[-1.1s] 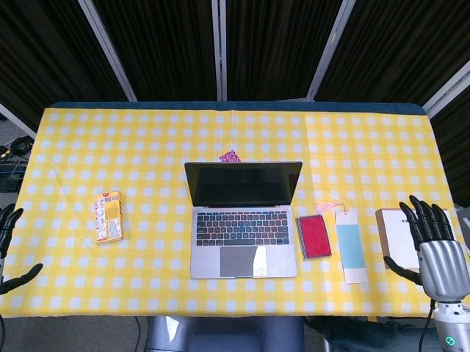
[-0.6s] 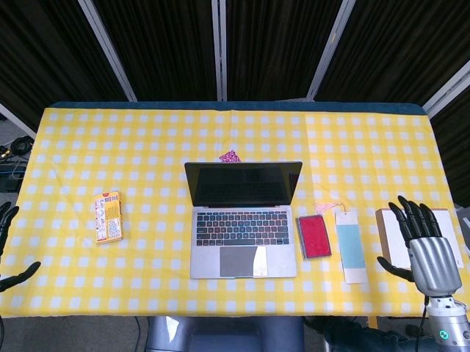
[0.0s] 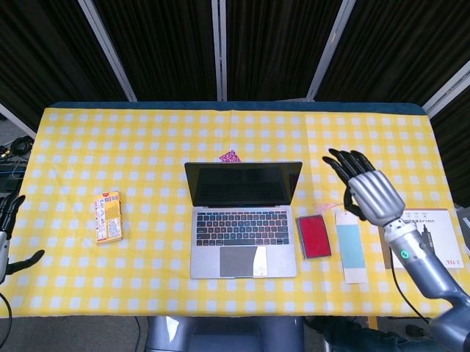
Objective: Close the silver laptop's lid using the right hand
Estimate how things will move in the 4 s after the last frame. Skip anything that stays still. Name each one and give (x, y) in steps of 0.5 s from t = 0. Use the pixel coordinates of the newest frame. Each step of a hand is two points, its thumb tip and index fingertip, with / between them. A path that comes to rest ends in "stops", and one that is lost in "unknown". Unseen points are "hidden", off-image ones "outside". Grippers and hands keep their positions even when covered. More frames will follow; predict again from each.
silver laptop: (243, 219) (243, 219) (243, 219) (243, 219) (241, 231) (241, 243) stops
right robot hand: (348, 188)/(323, 158) (296, 164)/(270, 139) (280, 167)/(257, 147) (275, 173)/(253, 158) (271, 188)/(248, 176) (272, 225)/(246, 214) (276, 251)/(253, 242) (281, 260)/(259, 253) (283, 262)/(262, 254)

